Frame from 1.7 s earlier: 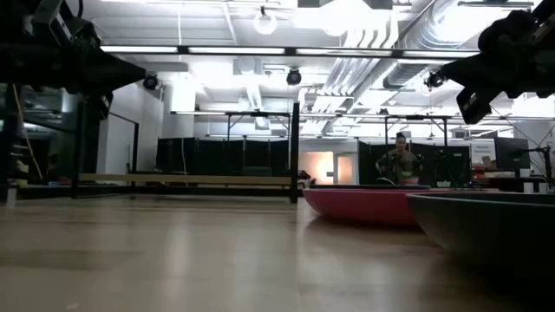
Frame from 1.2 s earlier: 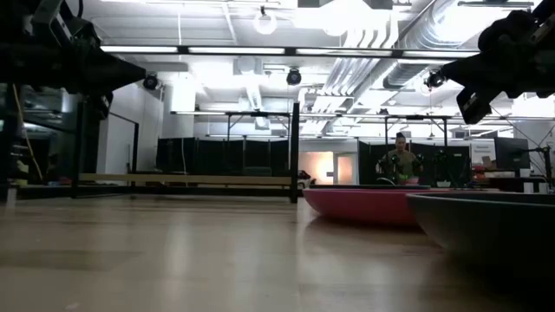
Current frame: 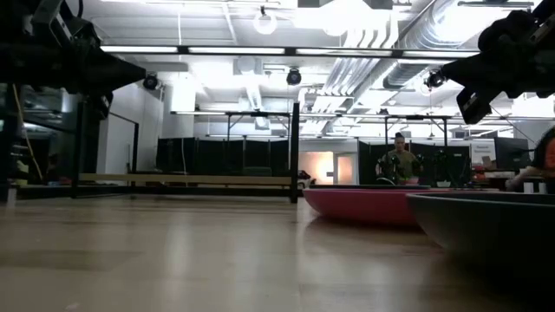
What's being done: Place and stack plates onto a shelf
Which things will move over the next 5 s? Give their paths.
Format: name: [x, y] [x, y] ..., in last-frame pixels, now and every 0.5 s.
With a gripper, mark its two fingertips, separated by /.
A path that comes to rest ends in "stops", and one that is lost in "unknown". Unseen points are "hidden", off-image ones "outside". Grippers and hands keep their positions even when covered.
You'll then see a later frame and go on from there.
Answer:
cream plate: hidden hidden hidden hidden hidden hidden hidden hidden hidden [478, 174] [412, 119]
robot's right gripper: [444, 73]/[444, 73] [443, 74]/[443, 74] [445, 34]/[445, 34] [377, 35]/[377, 35] [409, 115]/[409, 115] [467, 171]/[467, 171] [442, 168]/[460, 173] [458, 194]/[477, 195] [474, 212]/[488, 210] [469, 190]/[470, 190] [394, 97]/[394, 97]

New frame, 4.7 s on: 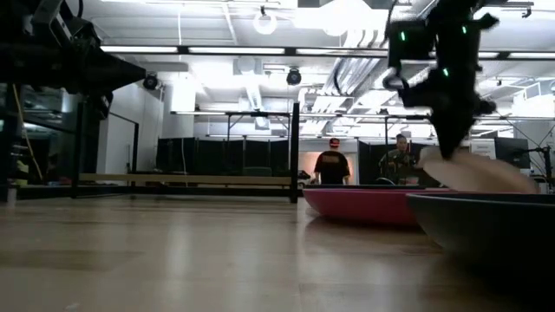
cream plate: [478, 174] [368, 81] [278, 99] [245, 125] [250, 157] [251, 171] stops
robot's right gripper: [448, 157]/[448, 157] [348, 54]/[348, 54] [235, 35]/[235, 35] [229, 155]/[229, 155] [241, 169]/[241, 169] [228, 152]/[235, 150] [255, 94]/[253, 107] [377, 88]/[370, 108] [454, 157]/[471, 168] [428, 184]/[444, 192] [440, 203]/[443, 204]

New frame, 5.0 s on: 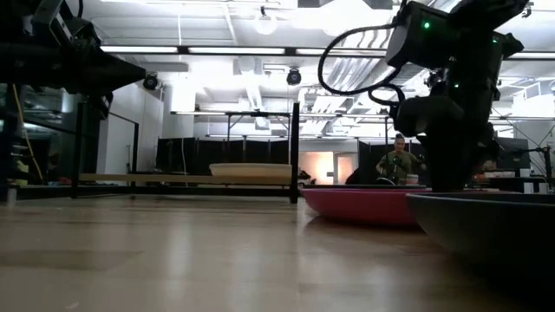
pink plate: [401, 206] [366, 185] [379, 201] [380, 206] [380, 206] [382, 203] [383, 187] [334, 155] [222, 90] [163, 155] [132, 161]
dark gray plate: [498, 230] [505, 231] stops
robot's right gripper: [440, 203]/[443, 204] [383, 142]/[383, 142] [407, 169]/[407, 169] [410, 179]/[411, 179] [403, 180]/[418, 191] [419, 205]/[437, 217] [434, 213]/[435, 213] [366, 146]/[366, 146] [283, 125]/[283, 125] [236, 176]/[236, 176] [194, 164]/[194, 164]

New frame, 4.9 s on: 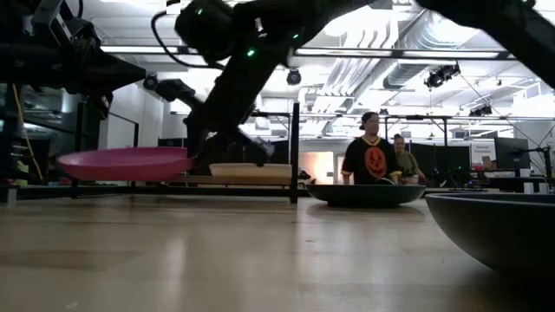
pink plate: [126, 164] [156, 150] [154, 156] [151, 163] stops
robot's left gripper: [145, 74]/[145, 74] [145, 74]/[145, 74] [145, 74]/[145, 74] [145, 74]/[145, 74] [145, 75]/[145, 75] [145, 70]/[145, 70] [150, 12]/[150, 12] outside [179, 12]/outside stops
robot's right gripper: [192, 165]/[192, 165] [196, 158]/[196, 158] [188, 149]/[193, 154] [192, 140]/[204, 150] [206, 88]/[225, 96] [364, 116]/[380, 122] [376, 61]/[384, 81] [368, 59]/[380, 73] [415, 152]/[434, 157] [407, 187]/[426, 192] [406, 203]/[423, 207]

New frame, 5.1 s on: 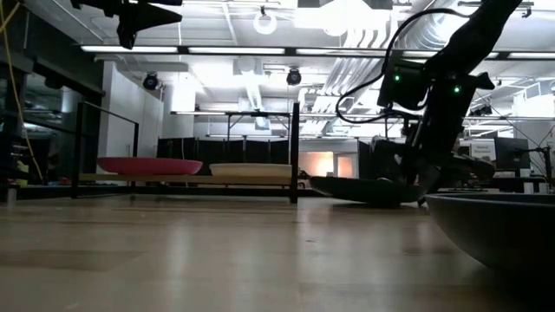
dark green plate: [368, 191] [383, 171] [358, 97] [233, 28] [173, 89] [146, 121] [154, 141] [148, 152] [148, 159] stops
robot's left gripper: [180, 16]/[181, 3] [181, 11]/outside outside outside outside outside outside outside outside outside outside
robot's right gripper: [409, 204]/[420, 207] [417, 175]/[417, 175] [422, 90]/[422, 90] [271, 47]/[271, 47] [218, 95]/[218, 95] [195, 128]/[195, 128] [198, 142]/[199, 142] [193, 135]/[203, 143] [194, 101]/[204, 109] [263, 38]/[270, 46] [359, 39]/[365, 52]

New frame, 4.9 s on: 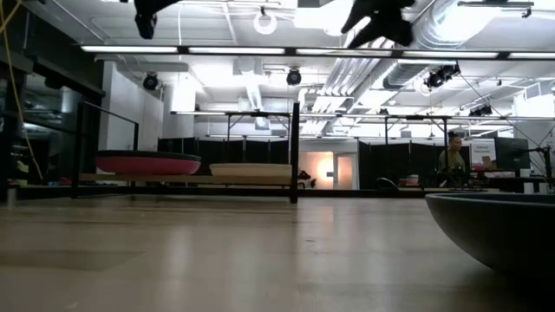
peach plate: hidden hidden hidden [523, 177] hidden [489, 209] [357, 141] [222, 91] [279, 67] [324, 104] [345, 154]
robot's left gripper: outside [209, 13]/outside [210, 17]/[209, 2] [209, 17]/[209, 2] [210, 18]/[210, 3] [209, 19]/[210, 5] outside outside outside stops
robot's right gripper: [342, 35]/[348, 48] [457, 104]/[458, 112] [517, 188]/[517, 185] [528, 209]/[527, 203] [524, 205]/[525, 198] [523, 208]/[523, 207] [387, 138]/[387, 138] [256, 82]/[256, 82] [309, 52]/[309, 52] [410, 74]/[410, 74] [388, 150]/[388, 150]

